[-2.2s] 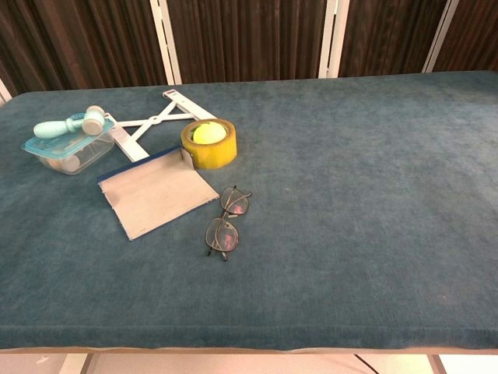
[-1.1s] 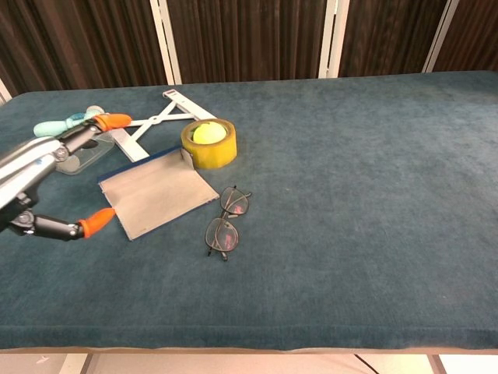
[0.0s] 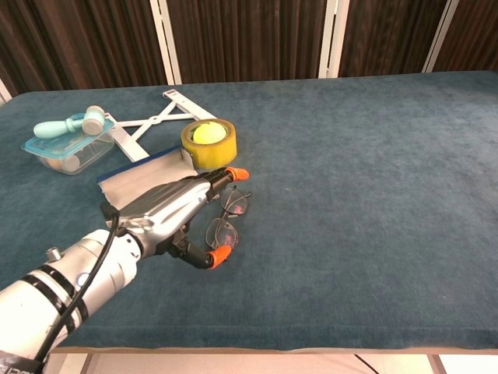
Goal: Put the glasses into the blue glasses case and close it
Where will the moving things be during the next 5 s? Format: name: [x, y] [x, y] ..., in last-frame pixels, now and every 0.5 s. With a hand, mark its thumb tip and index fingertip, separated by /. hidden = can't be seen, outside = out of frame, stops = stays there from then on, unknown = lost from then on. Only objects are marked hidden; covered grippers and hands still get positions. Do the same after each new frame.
wire-frame glasses: [228, 221] [228, 221] [230, 218] [229, 216] [229, 216] [229, 216] [228, 219] [223, 228] [217, 237] stops
robot hand with orange fingertips: [230, 248]/[248, 175] [229, 251]/[246, 182] [225, 247]/[239, 180] [194, 229]/[207, 166] [203, 224]/[215, 167] [221, 232]/[233, 181] [225, 246]/[237, 203] [216, 249]/[228, 220] [210, 247]/[217, 231] [211, 243]/[212, 237] [214, 238]/[214, 236]

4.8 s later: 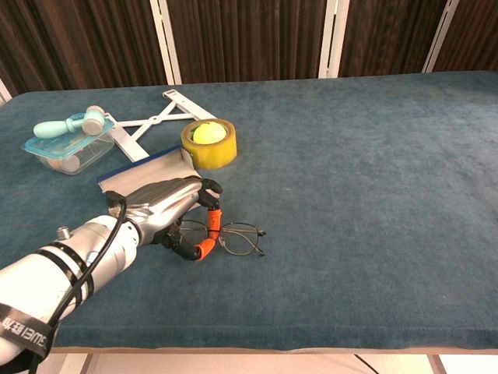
wire-frame glasses: [216, 237] [219, 235] [194, 197] [153, 189] [146, 189] [141, 184] stops
robot hand with orange fingertips: [213, 240]/[213, 238] [216, 236]/[216, 234] [193, 197]/[192, 194] [152, 185]/[150, 183] [148, 184]/[147, 182] [142, 178]/[143, 174] [142, 172]/[147, 159] [159, 190]/[169, 153] [171, 221]/[184, 166] [170, 229]/[182, 175] [164, 221]/[180, 176]

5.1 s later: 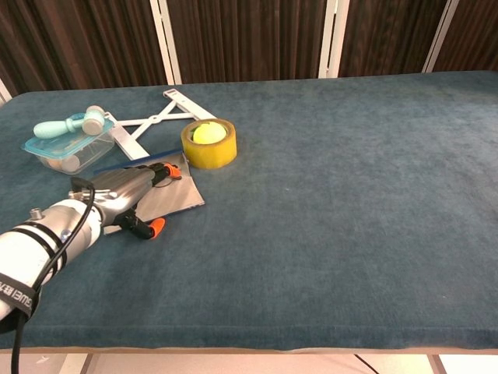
blue glasses case: [147, 191] [144, 182] [143, 178] [152, 186] [151, 195] [148, 197] [149, 196] stops
robot hand with orange fingertips: [163, 220]/[180, 176] [159, 206]/[171, 178] [150, 197]/[156, 189] [144, 184]/[153, 171] [134, 173]/[142, 168] [142, 171]/[149, 171] [149, 168]/[155, 169] [153, 166]/[160, 169] [158, 169]/[165, 154] [165, 174]/[174, 129] [169, 167]/[177, 117]

